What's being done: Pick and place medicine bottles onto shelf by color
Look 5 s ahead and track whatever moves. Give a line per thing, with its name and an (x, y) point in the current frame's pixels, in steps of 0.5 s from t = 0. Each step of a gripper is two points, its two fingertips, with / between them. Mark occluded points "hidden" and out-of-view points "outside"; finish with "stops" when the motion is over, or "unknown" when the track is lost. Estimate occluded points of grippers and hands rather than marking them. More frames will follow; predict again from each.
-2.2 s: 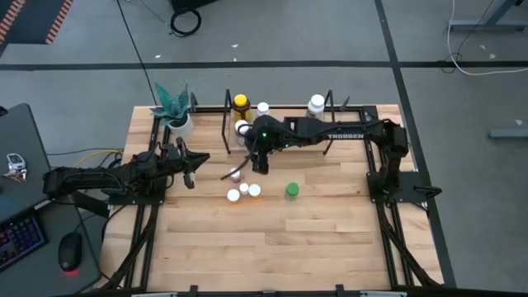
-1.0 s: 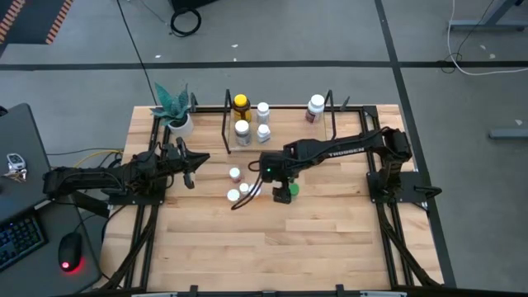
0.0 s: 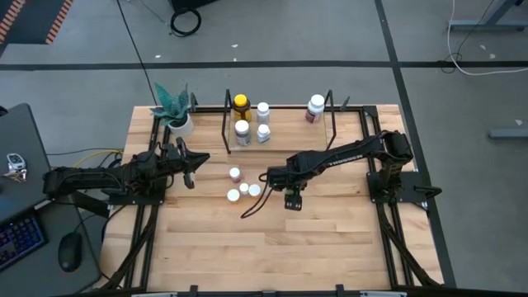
green-capped bottle: (291, 192) (292, 188) hidden hidden (283, 114) (281, 110) (282, 98) (282, 95) (281, 102) (279, 109) (279, 113)
robot's right gripper: (291, 199)/(293, 184) (291, 196)/(293, 184) (291, 182)/(293, 170) (288, 152)/(291, 140) (282, 120)/(287, 109) (281, 116)/(285, 106) (282, 100)/(288, 91) (284, 114)/(288, 105) (278, 117)/(282, 108) (277, 120)/(281, 109) (276, 121)/(280, 108)

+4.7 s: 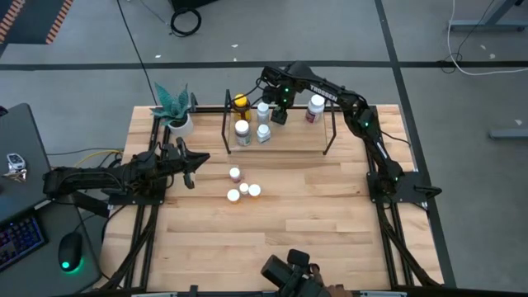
robot's right gripper: (277, 120)/(281, 108) (277, 119)/(281, 106) (280, 116)/(286, 101) (267, 125)/(273, 108) (252, 148)/(255, 129) (247, 160)/(249, 140) (248, 175)/(248, 157) (236, 180)/(236, 164) (234, 181)/(234, 165) stops

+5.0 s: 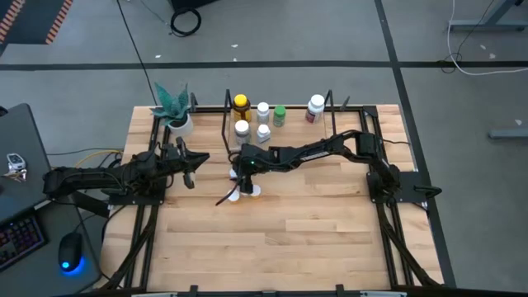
small white bottle with pink label: (236, 175) (236, 174) (237, 173) (241, 167) (257, 163) (276, 156) (281, 141) (280, 134) stops
robot's right gripper: (230, 180)/(231, 164) (231, 178)/(232, 166) (232, 176)/(233, 166) (237, 171)/(238, 161) (250, 168)/(252, 158) (270, 159)/(274, 149) (275, 142)/(281, 134) (275, 135)/(281, 128) (274, 134)/(281, 126) (272, 132)/(279, 122) (259, 152)/(264, 140)

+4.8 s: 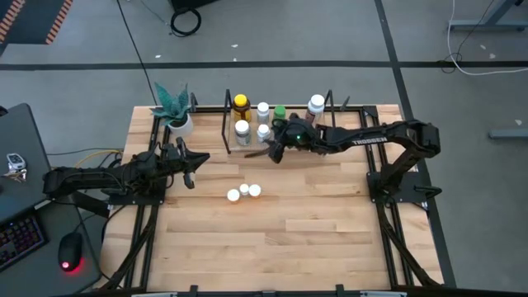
robot's right gripper: (264, 139)/(270, 129) (255, 167)/(259, 155) (238, 185)/(240, 171) (246, 189)/(246, 176) (250, 196)/(250, 180) (250, 202)/(251, 183) (252, 202)/(253, 183) (253, 200)/(253, 182) (251, 200)/(251, 183) (253, 196)/(253, 184) (254, 191)/(255, 179)

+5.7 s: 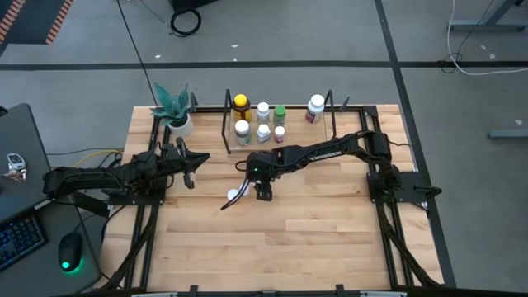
orange pill bottle with white cap: hidden hidden hidden (291, 141) (295, 125) stops
robot's right gripper: (255, 188)/(256, 177) (261, 181)/(262, 170) (273, 167)/(275, 156) (287, 149)/(291, 139) (292, 127)/(298, 119) (289, 125)/(295, 117) (289, 123)/(296, 115) (288, 124)/(296, 115) (292, 120)/(301, 111) (296, 95)/(306, 86) (302, 89)/(312, 83)

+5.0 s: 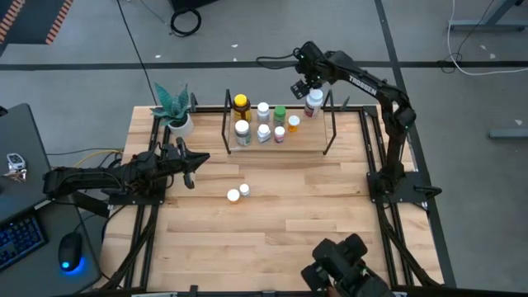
robot's right gripper: (302, 89)/(312, 83) (303, 94)/(313, 88) (303, 100)/(314, 93) (294, 102)/(303, 93) (266, 126)/(272, 114) (244, 153)/(248, 139) (237, 176)/(238, 161) (238, 189)/(238, 174) (238, 192)/(240, 178) (233, 186)/(233, 171) (244, 195)/(242, 176)

